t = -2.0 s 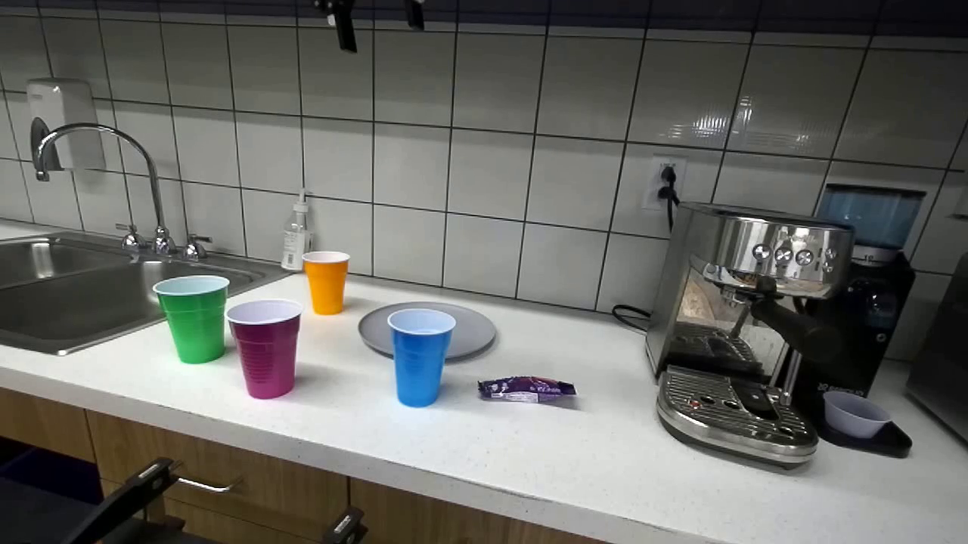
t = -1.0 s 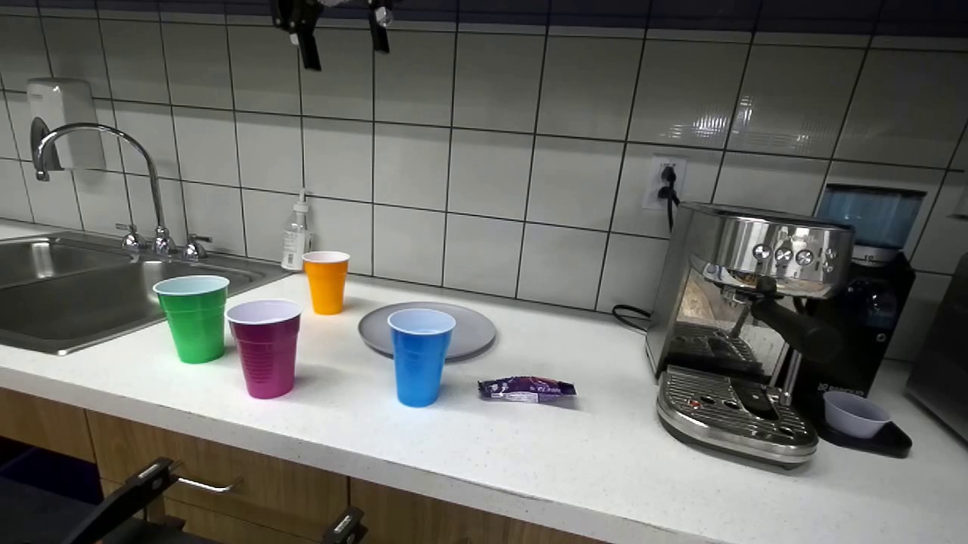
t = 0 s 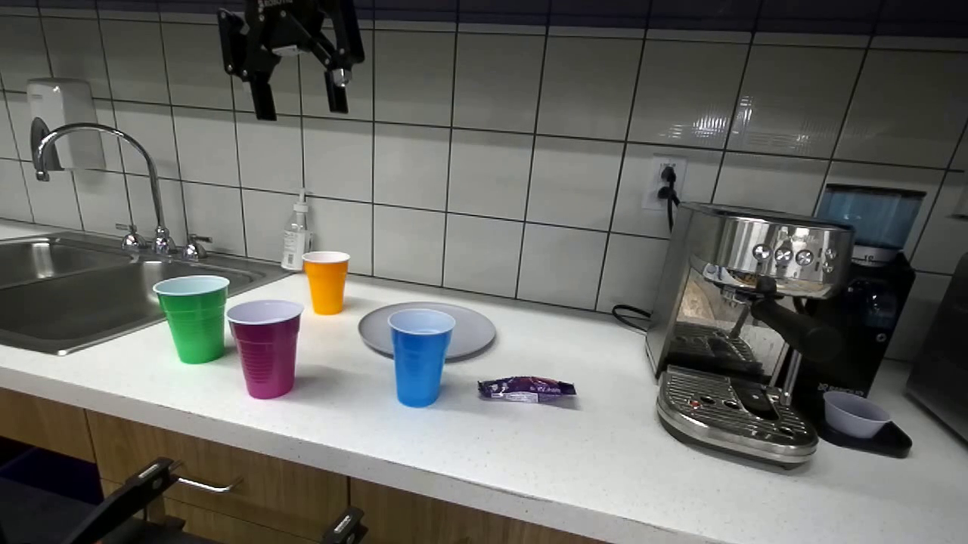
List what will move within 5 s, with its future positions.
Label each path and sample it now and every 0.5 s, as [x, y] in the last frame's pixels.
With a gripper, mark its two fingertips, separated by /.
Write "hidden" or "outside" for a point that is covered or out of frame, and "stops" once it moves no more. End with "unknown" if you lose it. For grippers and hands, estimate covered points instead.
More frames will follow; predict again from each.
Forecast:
gripper: [340, 113]/[271, 120] [340, 115]/[270, 122] [342, 121]/[273, 127] [338, 146]/[274, 148] [307, 166]/[242, 165] [276, 192]/[210, 190] [252, 232]/[188, 227] [233, 267]/[176, 262] stops

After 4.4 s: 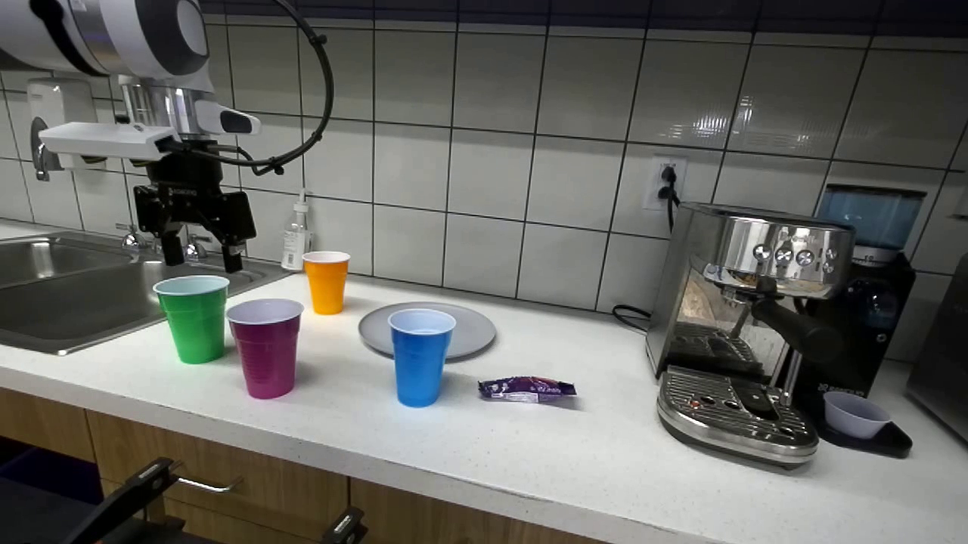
green plastic cup: [195, 317] [195, 317] [195, 317] [195, 317] [195, 317] [195, 317] [193, 316] [187, 313] [182, 305] [186, 272] [189, 239]
gripper: [234, 270]/[176, 264] [233, 270]/[175, 264] [230, 263]/[173, 259] [234, 281]/[179, 280] [233, 298]/[180, 296] [232, 304]/[191, 302] [219, 306]/[207, 306] [211, 300]/[208, 300] [202, 290]/[199, 290] [205, 255]/[202, 254] [216, 225]/[213, 225]

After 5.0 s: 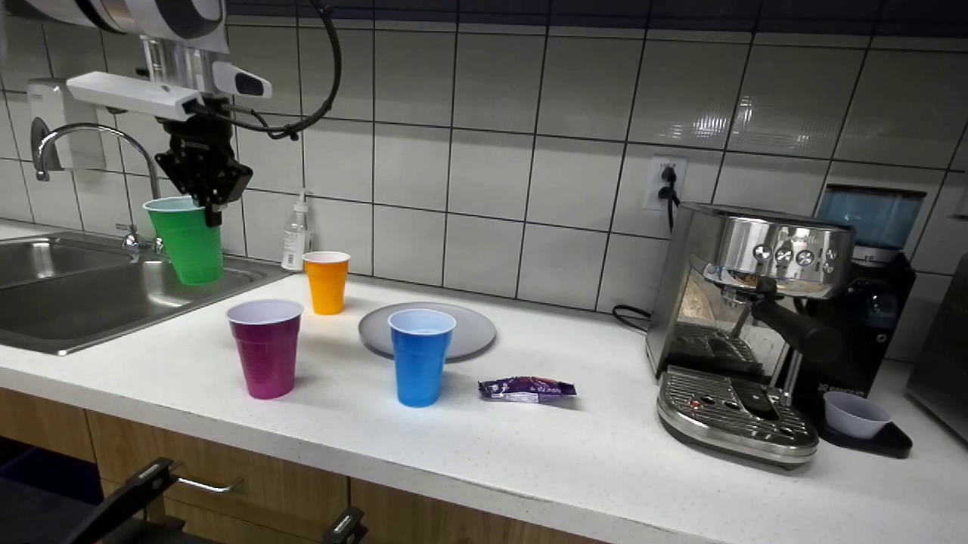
green plastic cup: [189, 239] [208, 229] [228, 219] [245, 222] [246, 232] [248, 233] [252, 232] [253, 235] [250, 247] [250, 254] [250, 261]
gripper: [216, 225]/[213, 225] [241, 209]/[238, 209] [258, 200]/[254, 199] [276, 204]/[273, 204] [278, 216]/[275, 216] [284, 217]/[280, 216] [288, 213]/[285, 212] [289, 216]/[286, 216] [284, 229]/[281, 229] [282, 236]/[278, 236] [284, 242]/[280, 241]

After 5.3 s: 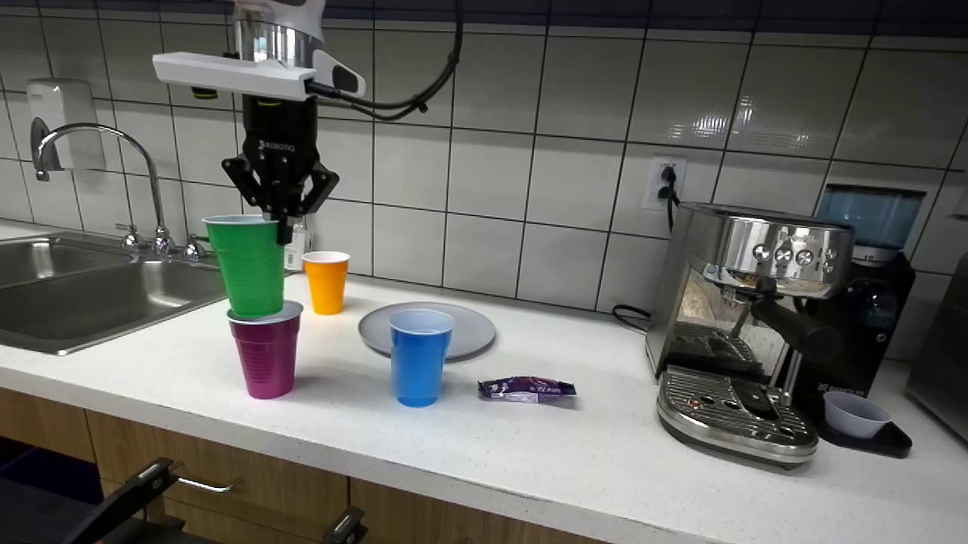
green plastic cup: [250, 264] [253, 269] [256, 274] [258, 280] [255, 287] [251, 294] [250, 301] [252, 307] [258, 322] [263, 340] [263, 340]
gripper: [285, 244]/[282, 244] [288, 246]/[285, 246] [291, 252]/[288, 252] [293, 260]/[289, 260] [289, 268]/[285, 268] [285, 277]/[282, 277] [284, 285]/[280, 285] [288, 292]/[284, 291] [298, 296]/[279, 294] [318, 291]/[261, 285] [330, 277]/[264, 270]

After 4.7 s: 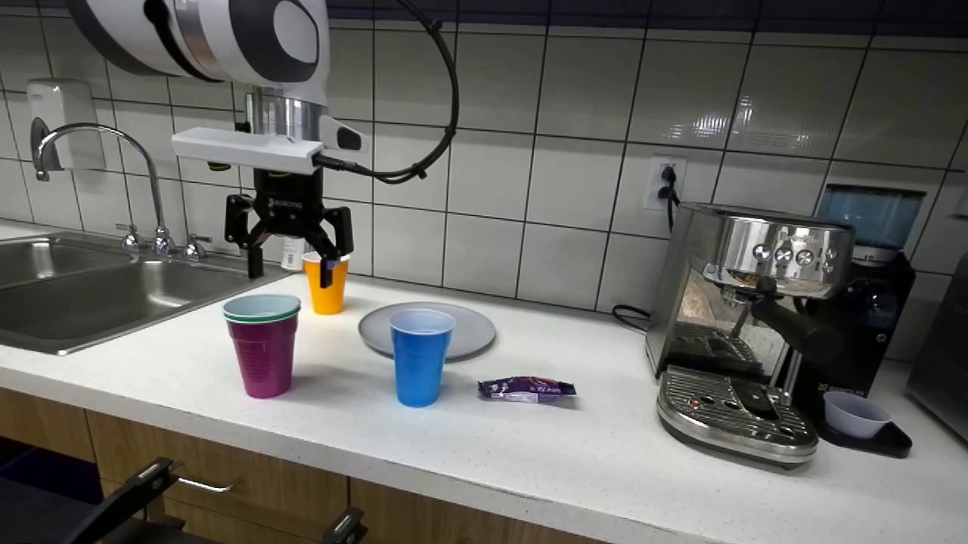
gripper: [324, 286]/[258, 278] [337, 268]/[272, 260] [354, 259]/[290, 251] [375, 265]/[313, 256] [393, 289]/[334, 281] [404, 303]/[350, 296] [405, 304]/[352, 297] [406, 308]/[353, 301] [412, 322]/[359, 314] [409, 330]/[365, 322] [396, 331]/[384, 329]

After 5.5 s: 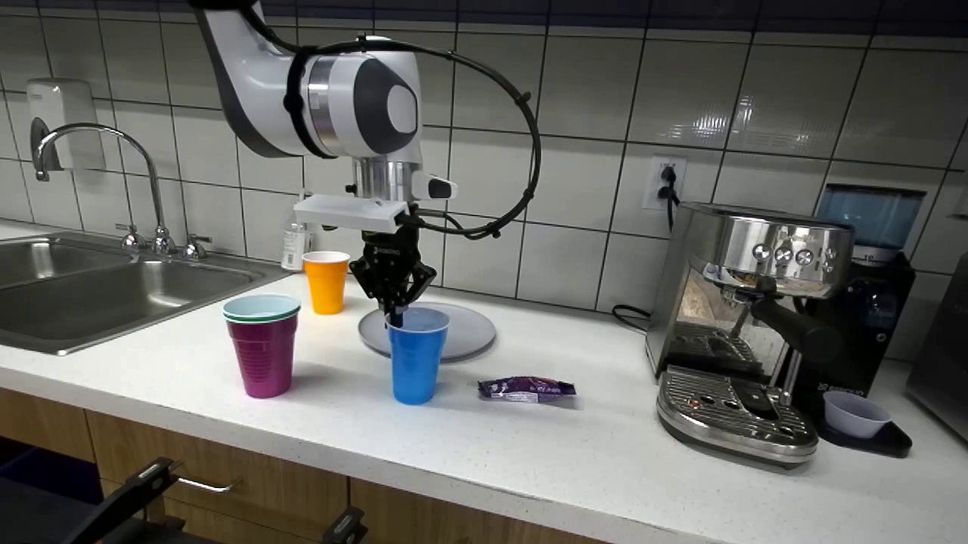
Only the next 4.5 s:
blue plastic cup: [416, 354] [419, 339] [420, 298] [399, 274] [375, 255] [345, 251] [323, 244] [306, 237] [286, 237] [278, 242]
gripper: [395, 329]/[392, 329] [399, 315]/[397, 315] [400, 276]/[397, 276] [376, 250]/[373, 250] [348, 231]/[345, 231] [320, 226]/[316, 226] [295, 220]/[291, 220] [276, 211]/[273, 211] [256, 211]/[252, 211] [248, 215]/[244, 216]

